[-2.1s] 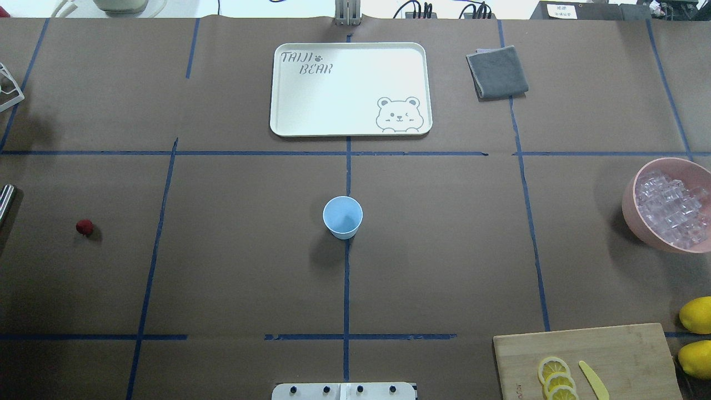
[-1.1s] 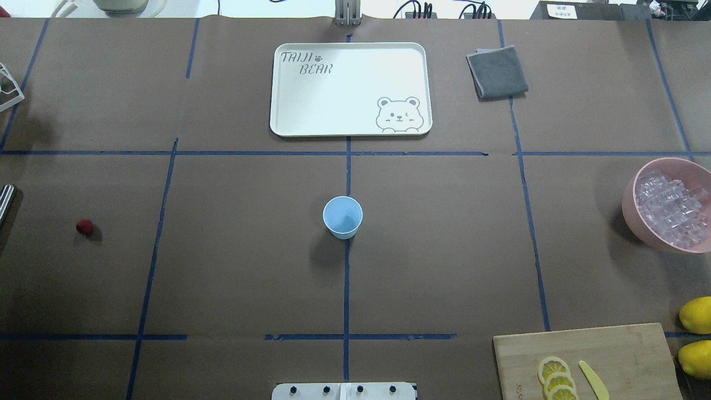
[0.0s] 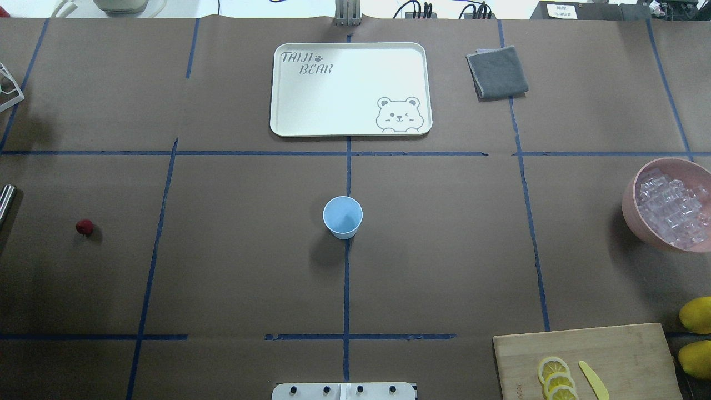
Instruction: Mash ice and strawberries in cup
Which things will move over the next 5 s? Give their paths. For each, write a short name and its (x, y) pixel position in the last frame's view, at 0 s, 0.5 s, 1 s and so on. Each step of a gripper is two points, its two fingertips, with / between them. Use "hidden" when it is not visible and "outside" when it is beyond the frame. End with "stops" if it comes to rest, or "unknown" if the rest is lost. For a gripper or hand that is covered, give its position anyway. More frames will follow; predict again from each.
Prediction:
clear ice cube: (688, 212) (688, 212) (688, 212) (688, 212) (688, 212) (688, 212) (688, 212) (688, 212) (694, 201) (702, 179) (690, 163)
robot's right gripper: outside outside (706, 201)/outside (697, 209)/outside (687, 210)/(703, 198) (686, 210)/(702, 198) (687, 211)/(703, 200) (687, 211)/(702, 200) (691, 208)/(698, 203) outside (699, 154)/(710, 150)

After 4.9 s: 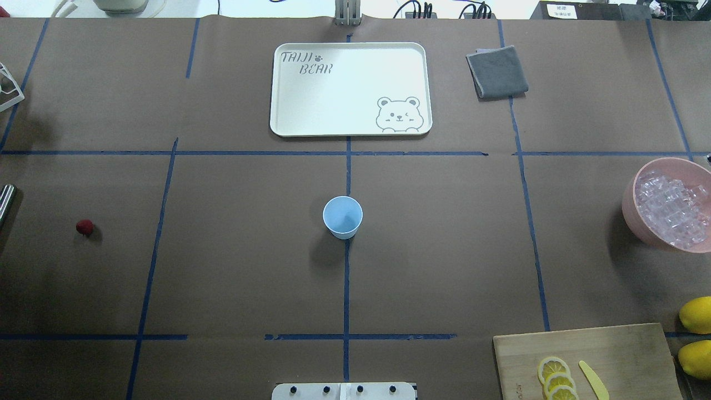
clear ice cube: (710, 161) (589, 172) (468, 182) (367, 192) (352, 197) (340, 201) (342, 204) (341, 218) stops
robot's right gripper: outside (594, 134)/(605, 130) (458, 163)/(470, 161) (353, 194)/(365, 194) (330, 200)/(341, 199) (337, 204)/(348, 204) (338, 205)/(349, 205) (331, 205)/(354, 204) (319, 202)/(363, 202) (326, 194)/(374, 195) (431, 170)/(482, 171)

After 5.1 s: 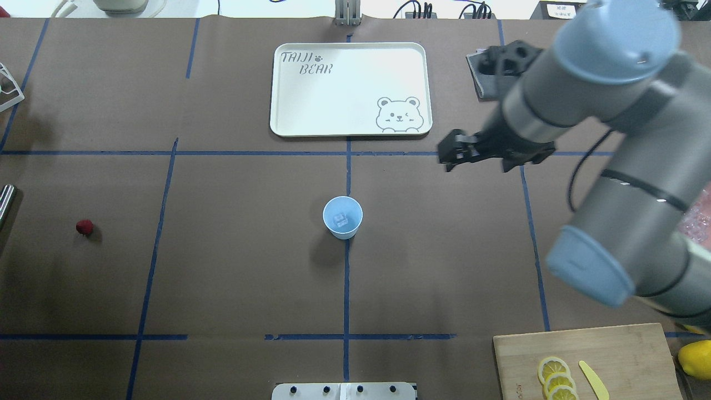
robot's right gripper: (446, 168)/(498, 168) (576, 169)/(627, 160) (653, 201)/(699, 188) (668, 219)/(710, 207) (676, 227)/outside (675, 225)/(705, 215) (673, 223)/(698, 213) (670, 224)/(693, 214) (664, 226)/(685, 216) stops

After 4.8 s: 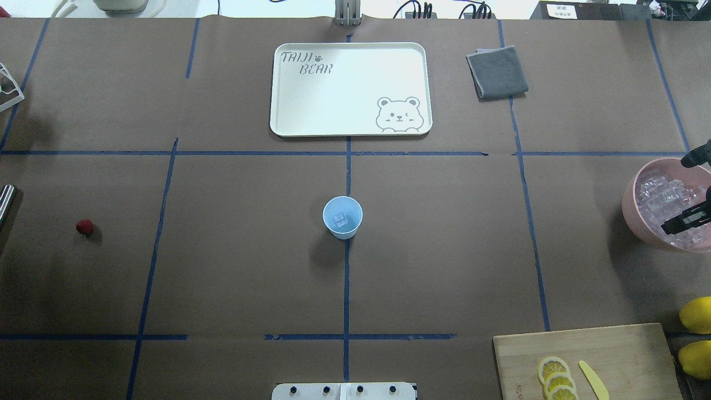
clear ice cube: (670, 229) (670, 229) (673, 224) (678, 209) (661, 179) (565, 158) (444, 177) (367, 207) (345, 218) (343, 221) (342, 223)
robot's right gripper: (665, 229)/(687, 220) (666, 229)/(686, 221) (669, 226)/(678, 223) (682, 211)/(691, 208) (669, 183)/(679, 180) (570, 155)/(580, 153) (438, 179)/(449, 179) (356, 208)/(368, 208) (338, 218)/(349, 218) (337, 220)/(348, 219) (332, 219)/(352, 218)

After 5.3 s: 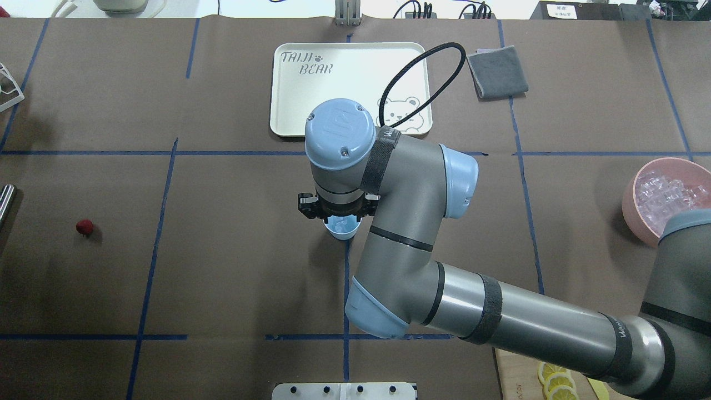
robot's right gripper: (329, 218)/(356, 217) (319, 216)/(365, 214) (340, 177)/(388, 178) (447, 144)/(497, 142) (576, 158)/(626, 148) (647, 182)/(695, 172) (668, 194)/outside (665, 191)/(709, 183) (659, 188)/(702, 182) (661, 192)/(702, 186) (659, 189)/(692, 184)

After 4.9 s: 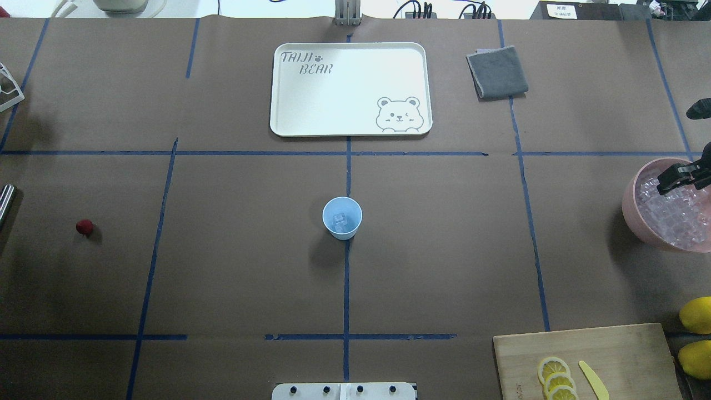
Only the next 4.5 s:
clear ice cube: (667, 197) (667, 197) (667, 197) (667, 197) (667, 197) (667, 197) (674, 192) (680, 183) (662, 163) (510, 160)
robot's right gripper: (660, 191)/(695, 185) (660, 189)/(686, 185) (660, 190)/(686, 186) (660, 192)/(685, 189) (658, 195)/(683, 191) (658, 196)/(682, 192) (663, 194)/(672, 192) (677, 183)/(688, 181) (657, 156)/(669, 154) (498, 158)/(510, 158)

